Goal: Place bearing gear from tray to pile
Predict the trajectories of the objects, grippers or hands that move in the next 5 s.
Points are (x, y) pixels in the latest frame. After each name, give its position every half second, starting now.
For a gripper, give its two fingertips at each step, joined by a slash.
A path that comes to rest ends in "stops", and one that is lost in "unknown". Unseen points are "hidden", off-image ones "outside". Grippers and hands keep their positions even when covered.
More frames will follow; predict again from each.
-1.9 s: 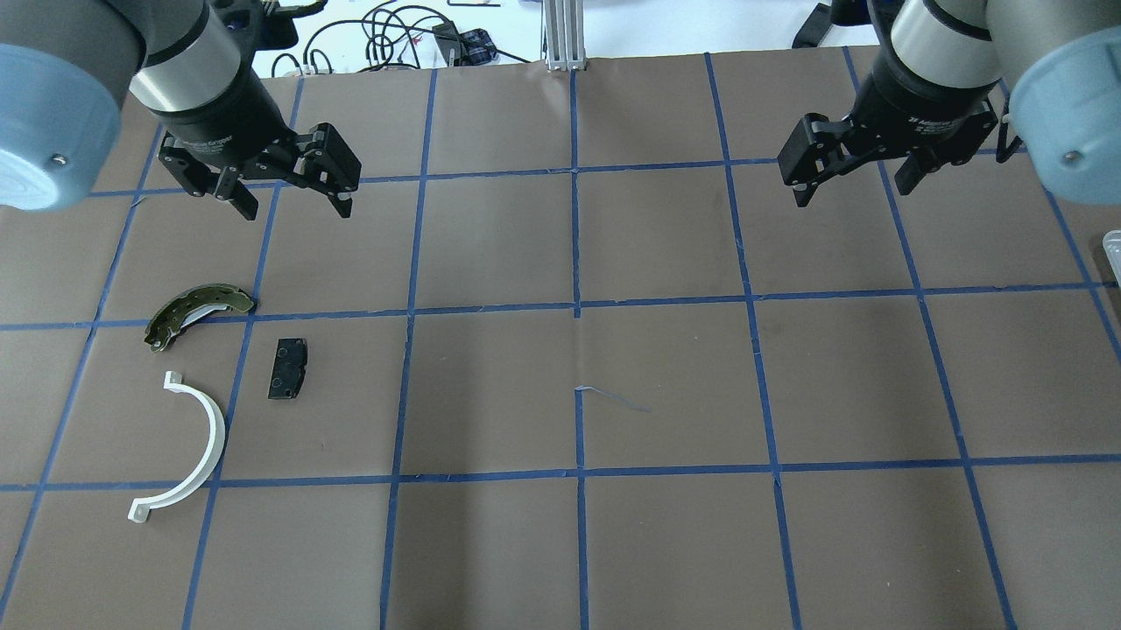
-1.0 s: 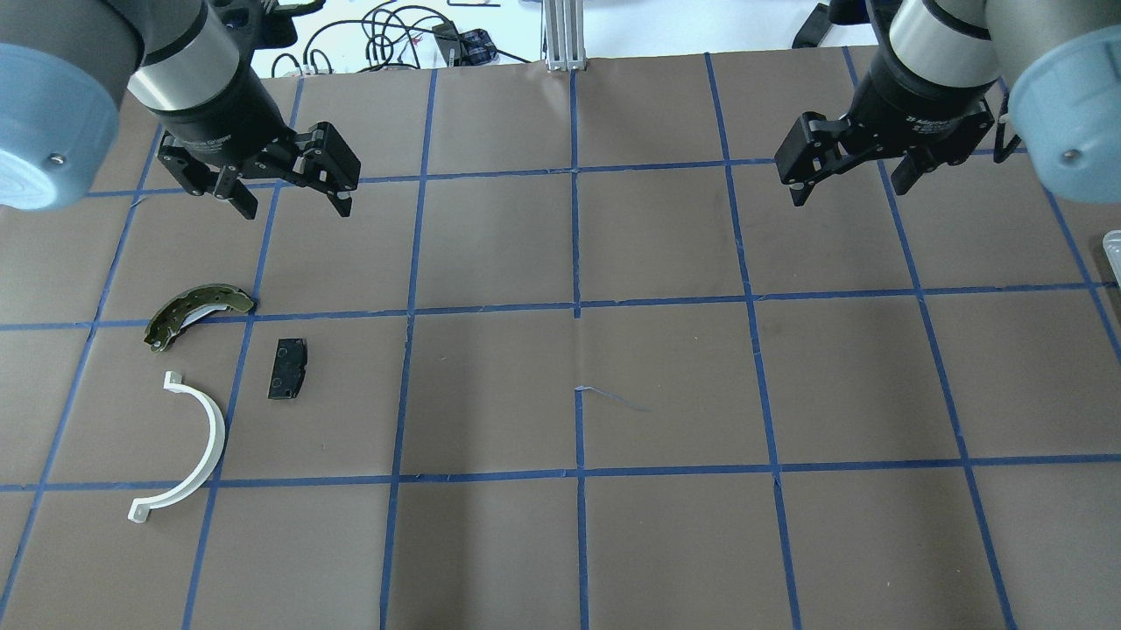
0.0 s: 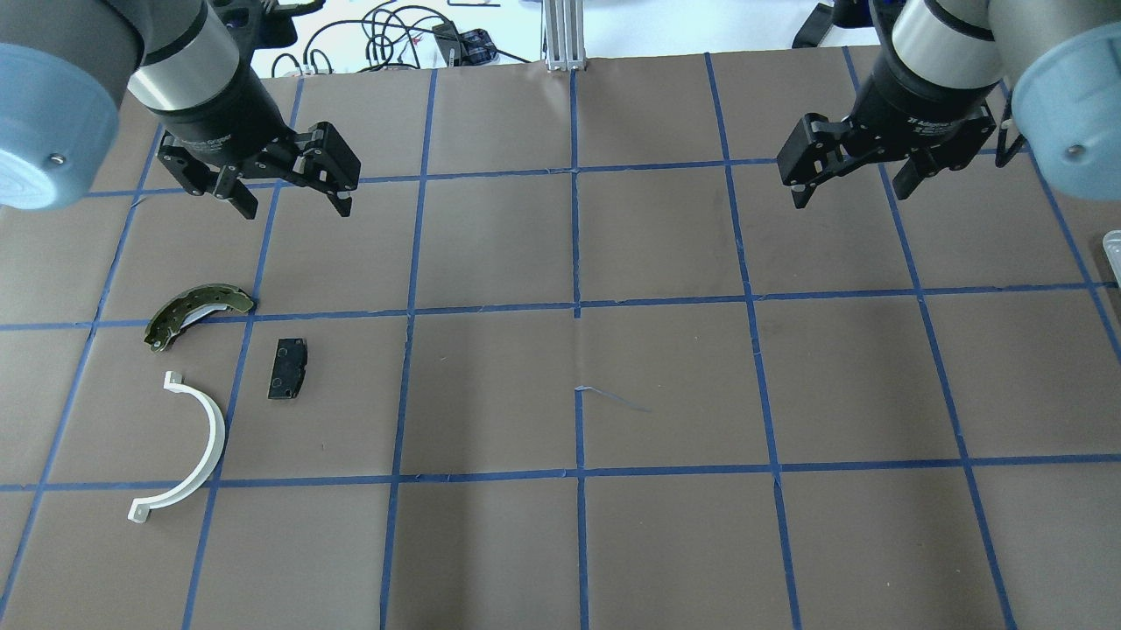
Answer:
robot's right gripper: (800, 196)/(894, 189) (796, 192)/(889, 185) (794, 183)/(885, 177) (841, 176)/(932, 173) (1032, 187)/(1117, 180) outside outside outside outside outside outside

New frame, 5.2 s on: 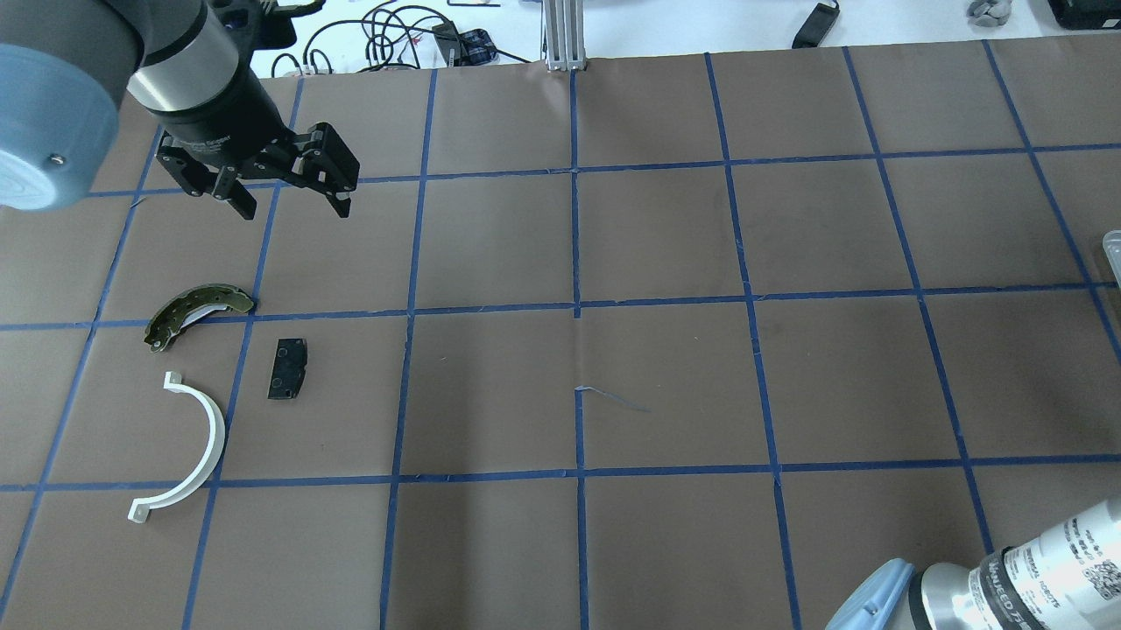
small black bearing gear: hidden hidden hidden hidden (993, 228) (822, 222) (682, 251) (610, 285) (576, 306) (559, 319) (551, 323)
robot's right gripper: outside outside outside outside (970, 218)/(981, 218) (803, 217)/(813, 217) (680, 247)/(691, 247) (608, 282)/(618, 282) (571, 309)/(581, 309) (556, 318)/(567, 320) (537, 306)/(595, 312)

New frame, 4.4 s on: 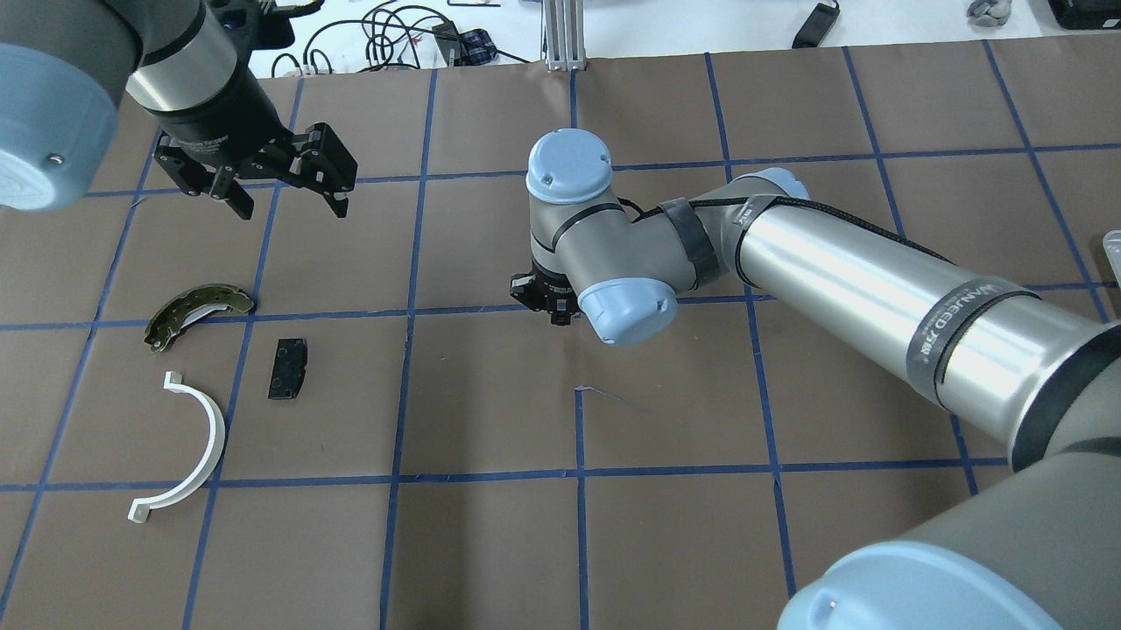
robot's left gripper: (255, 213)/(341, 210) (255, 213)/(341, 211) (278, 226)/(362, 223) (368, 241)/(447, 243) (452, 272)/(523, 274) (503, 297)/(567, 296) (519, 315)/(580, 316) (517, 326)/(576, 326) (519, 326)/(572, 326) (532, 325)/(559, 325) (537, 325)/(554, 325)
robot's right gripper: (557, 318)/(567, 318) (536, 312)/(589, 318) (577, 271)/(641, 275) (689, 228)/(758, 230) (834, 226)/(906, 226) (971, 239)/(1047, 233) (1102, 272)/outside outside outside outside outside

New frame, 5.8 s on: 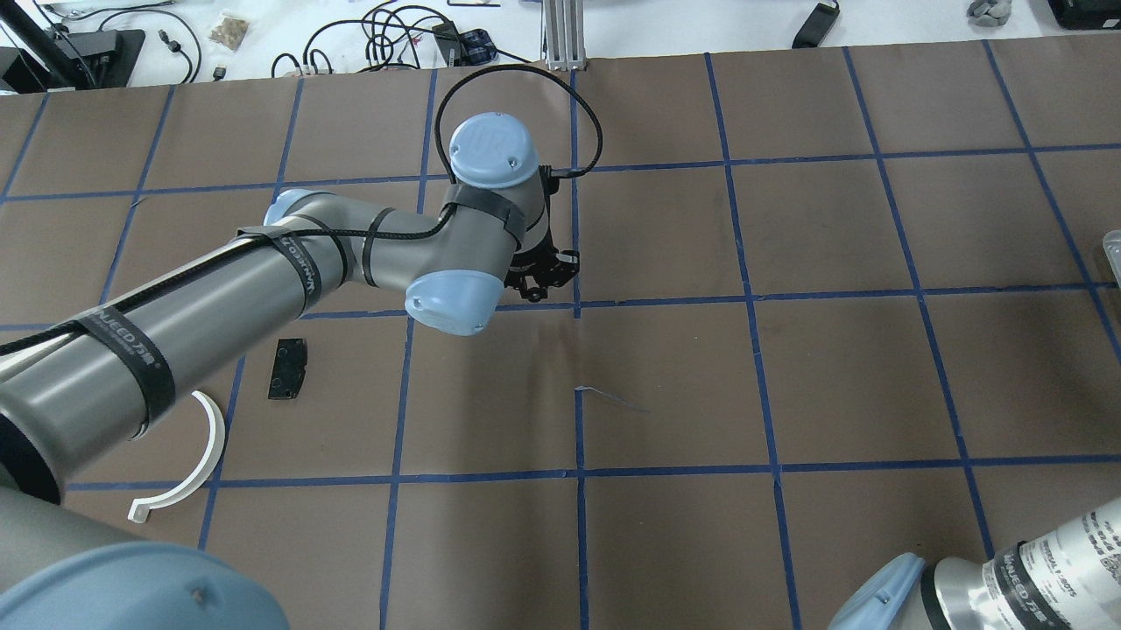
small black bearing gear: (531, 294) (504, 273) (354, 244) (239, 258) (226, 300) (230, 328) (236, 355) (240, 371) stops
small black bearing gear: hidden hidden hidden hidden hidden hidden hidden hidden hidden (1068, 269) (974, 255)
robot's left gripper: (527, 294)/(543, 294) (453, 249)/(470, 250) (339, 235)/(356, 236) (233, 256)/(250, 256) (215, 292)/(231, 294) (211, 349)/(226, 350) (227, 362)/(242, 362) (234, 367)/(249, 368) (213, 359)/(256, 362) (215, 313)/(275, 315) (256, 258)/(322, 252)
robot's right gripper: outside outside outside outside outside outside outside outside outside (1062, 269)/(1080, 265) (941, 247)/(960, 245)

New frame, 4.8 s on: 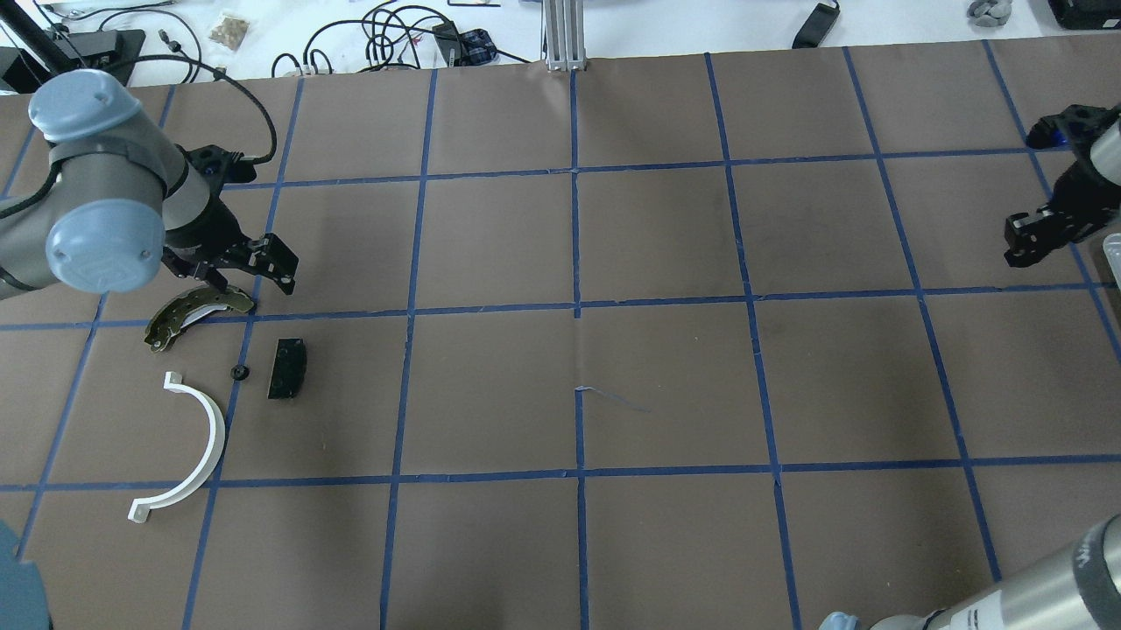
small black bearing gear: (1018, 259) (905, 249) (788, 253) (675, 280) (612, 302) (592, 322) (572, 342) (560, 353) stops
robot's left gripper: (236, 275)/(300, 273) (284, 234)/(353, 229) (290, 193)/(368, 192) (275, 218)/(359, 217) (270, 221)/(356, 220) (268, 220)/(353, 218) (265, 219)/(351, 218) (266, 220)/(352, 219) (299, 229)/(383, 225) (404, 246)/(482, 243) (482, 285)/(552, 287)
robot's right gripper: (987, 254)/(1006, 252) (865, 242)/(884, 241) (753, 254)/(772, 256) (671, 276)/(690, 279) (592, 302)/(610, 304) (560, 324)/(577, 326) (558, 327)/(577, 329) (550, 316)/(605, 320) (617, 273)/(682, 272) (727, 244)/(798, 240) (759, 221)/(840, 216)

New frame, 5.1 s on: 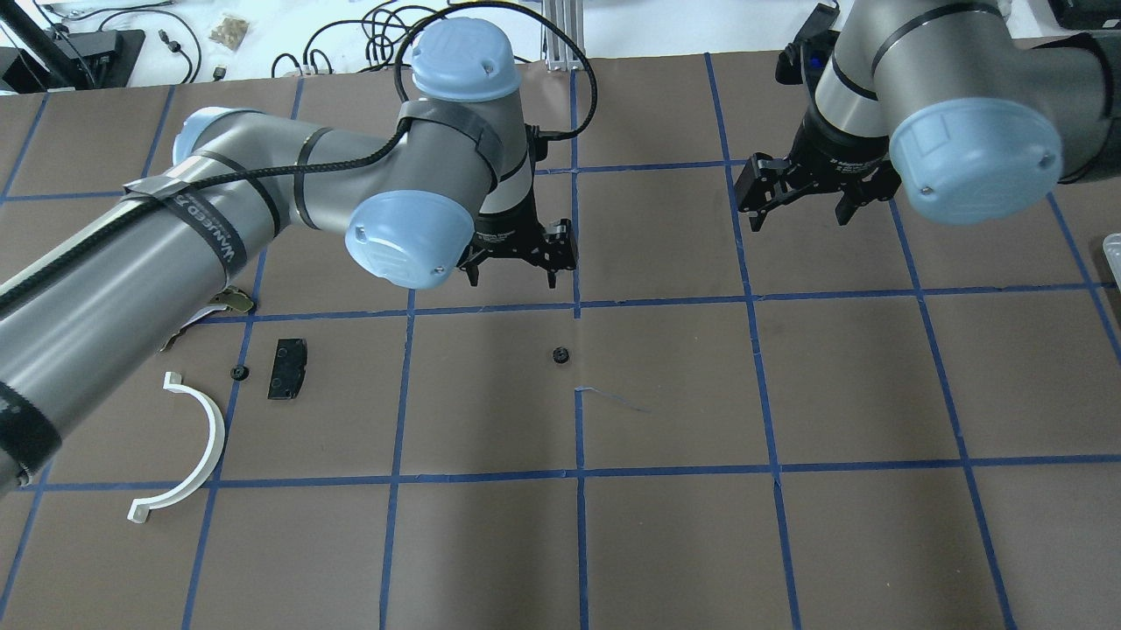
small black bearing gear: (560, 353) (560, 353) (560, 353) (560, 353) (562, 353) (563, 349) (548, 322) (498, 289) (419, 268) (344, 268) (280, 287)
robot's left gripper: (489, 293)/(558, 295) (517, 332)/(581, 332) (530, 348)/(590, 349) (536, 352)/(592, 353) (554, 355)/(575, 355) (558, 353)/(574, 353) (546, 323)/(563, 322) (505, 284)/(522, 284) (425, 262)/(443, 262) (343, 268)/(360, 269) (273, 289)/(289, 290)
robot's right gripper: (760, 218)/(842, 212) (779, 187)/(868, 174) (787, 180)/(876, 160) (789, 174)/(878, 154) (789, 177)/(882, 162) (789, 180)/(882, 170) stops

